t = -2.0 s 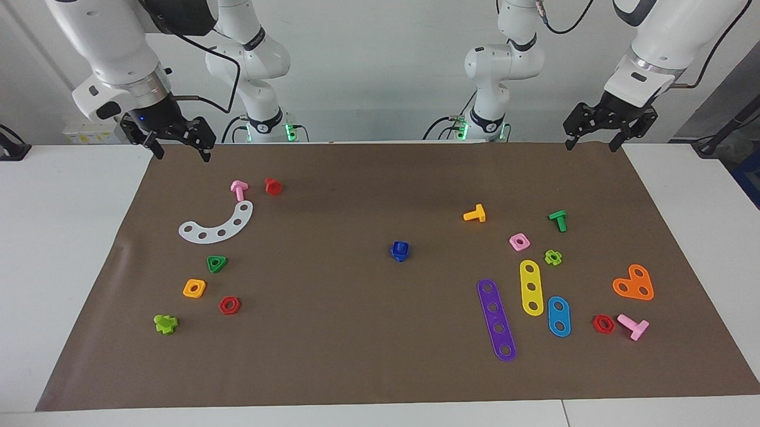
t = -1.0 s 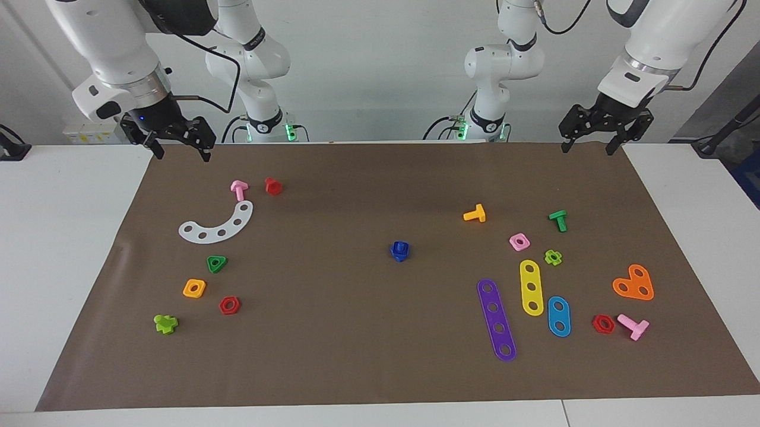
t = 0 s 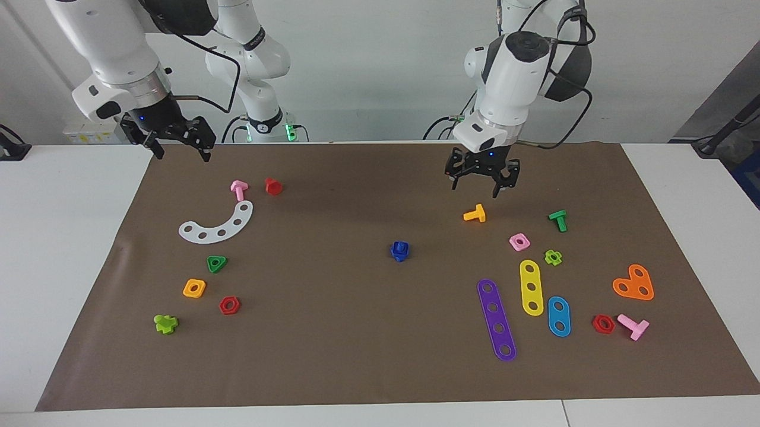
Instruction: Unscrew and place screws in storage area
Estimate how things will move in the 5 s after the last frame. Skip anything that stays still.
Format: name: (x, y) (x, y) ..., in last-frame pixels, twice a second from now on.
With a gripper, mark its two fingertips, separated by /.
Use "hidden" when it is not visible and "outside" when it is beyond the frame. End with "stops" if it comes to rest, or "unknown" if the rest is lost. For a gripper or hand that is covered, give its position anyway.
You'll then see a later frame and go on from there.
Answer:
robot's left gripper: (457, 188)/(494, 195) (421, 206)/(455, 216) (404, 215)/(436, 226) (387, 224)/(417, 235) (389, 233)/(417, 243) (388, 243)/(416, 250) (389, 245)/(412, 252) (389, 247)/(412, 253) (394, 249)/(409, 253) (395, 247)/(410, 251) (401, 237)/(418, 240)

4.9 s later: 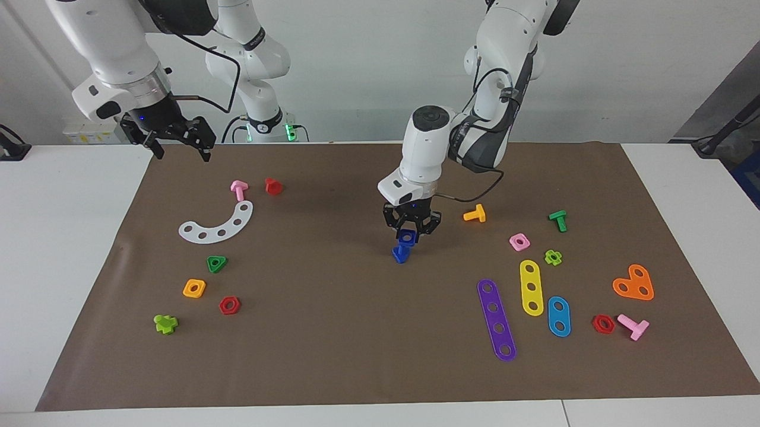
blue square nut: (406, 237) (427, 241) (468, 253) (484, 256) (490, 257) stops
robot's left gripper: (400, 238)/(416, 241) (434, 245)/(451, 246) (465, 257)/(481, 257) (481, 258)/(497, 258) (483, 252)/(516, 251) (512, 227)/(548, 224) (552, 181)/(593, 184) (575, 149)/(619, 152) (568, 150)/(611, 154) stops
robot's right gripper: (162, 155)/(206, 158) (163, 155)/(206, 158) (194, 168)/(237, 167) (311, 216)/(349, 215) (372, 235)/(406, 234) (392, 252)/(422, 250) (393, 256)/(416, 254) (393, 256)/(412, 254) stops

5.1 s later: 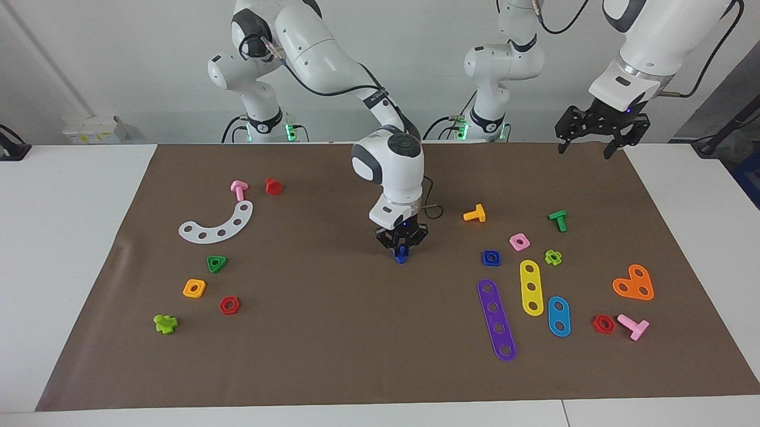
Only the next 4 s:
blue triangle-head screw: (401, 254) (379, 254) (322, 257) (248, 262) stops
robot's right gripper: (396, 255)/(406, 254) (394, 254)/(400, 254) (293, 256)/(301, 256) (231, 265)/(239, 264) (237, 265)/(245, 265) (221, 265)/(249, 262) (176, 236)/(217, 237) (154, 163)/(195, 169) (160, 162)/(201, 165)

